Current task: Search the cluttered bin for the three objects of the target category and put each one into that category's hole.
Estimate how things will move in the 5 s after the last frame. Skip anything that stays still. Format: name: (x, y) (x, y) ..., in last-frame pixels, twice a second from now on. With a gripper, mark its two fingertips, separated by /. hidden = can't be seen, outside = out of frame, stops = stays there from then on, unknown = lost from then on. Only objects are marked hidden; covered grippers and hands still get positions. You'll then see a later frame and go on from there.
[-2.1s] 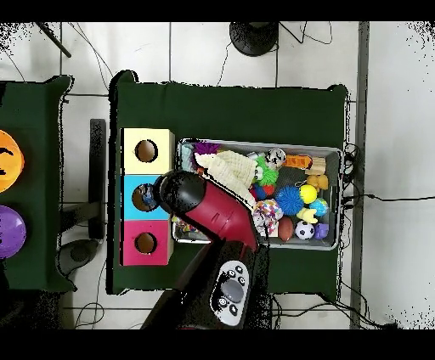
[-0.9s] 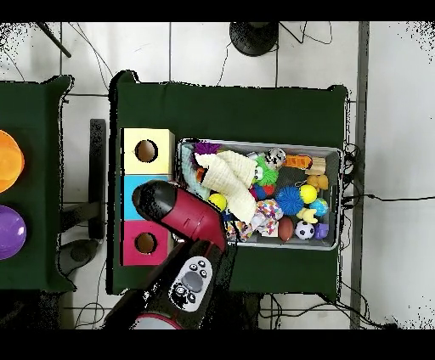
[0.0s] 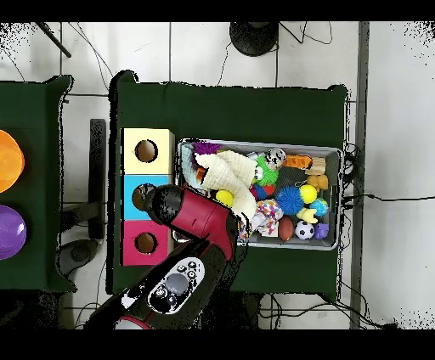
light blue cloth: (203, 194) (205, 195) hidden hidden hidden hidden (195, 183) (192, 175) (185, 163) (177, 158) (165, 156)
orange toy block: (297, 162) (297, 162) (297, 162) (297, 162) (297, 162) (297, 162) (297, 162) (297, 162) (297, 162) (297, 162) (294, 170)
gripper: (213, 207)/(213, 213) (218, 210)/(218, 212) (213, 218)/(213, 220) (215, 210)/(215, 213) (215, 201)/(214, 203) (210, 193)/(210, 196) (202, 184)/(202, 187) (191, 172)/(191, 175) (178, 160)/(178, 163) (164, 149)/(164, 152) (150, 144)/(150, 146)

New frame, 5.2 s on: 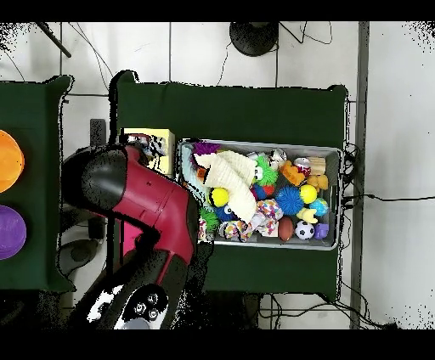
light blue cloth: (160, 155) (160, 161) (158, 174) (157, 181) (157, 183) (156, 183) (154, 183) (146, 184) (147, 187) (149, 192) (149, 192)
gripper: (151, 147)/(151, 150) (157, 156)/(158, 159) (151, 171)/(151, 173) (148, 179)/(148, 182) (150, 181)/(150, 183) (149, 179)/(149, 182) (145, 178)/(145, 180) (136, 182)/(136, 184) (139, 187)/(139, 189) (143, 193)/(143, 196) (143, 194)/(143, 196)

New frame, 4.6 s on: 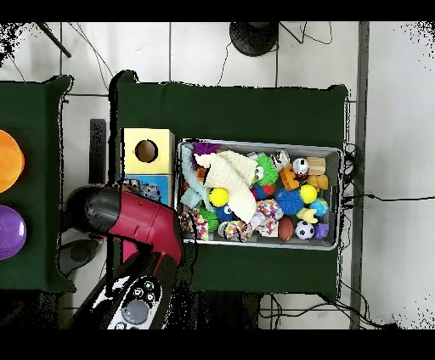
gripper: (142, 193)/(143, 195) (143, 194)/(143, 196) (142, 194)/(143, 197) (140, 200)/(140, 202) (140, 191)/(140, 202) (144, 192)/(144, 205) (141, 196)/(142, 210) (156, 179)/(156, 180) (170, 169)/(170, 170) (158, 174)/(158, 175) (135, 199)/(135, 200)

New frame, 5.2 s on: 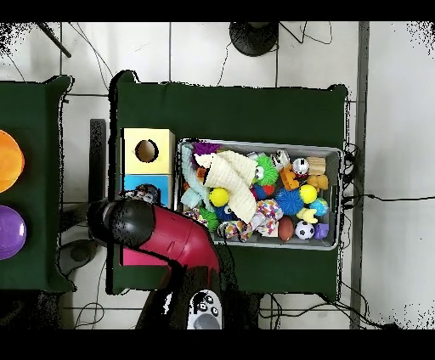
gripper: (140, 207)/(140, 208) (145, 205)/(145, 206) (142, 204)/(142, 205) (141, 194)/(141, 195) (139, 191)/(139, 202) (139, 190)/(139, 203) (139, 190)/(139, 203) (144, 191)/(143, 204) (141, 198)/(141, 212) (129, 226)/(133, 241) (172, 207)/(177, 223)

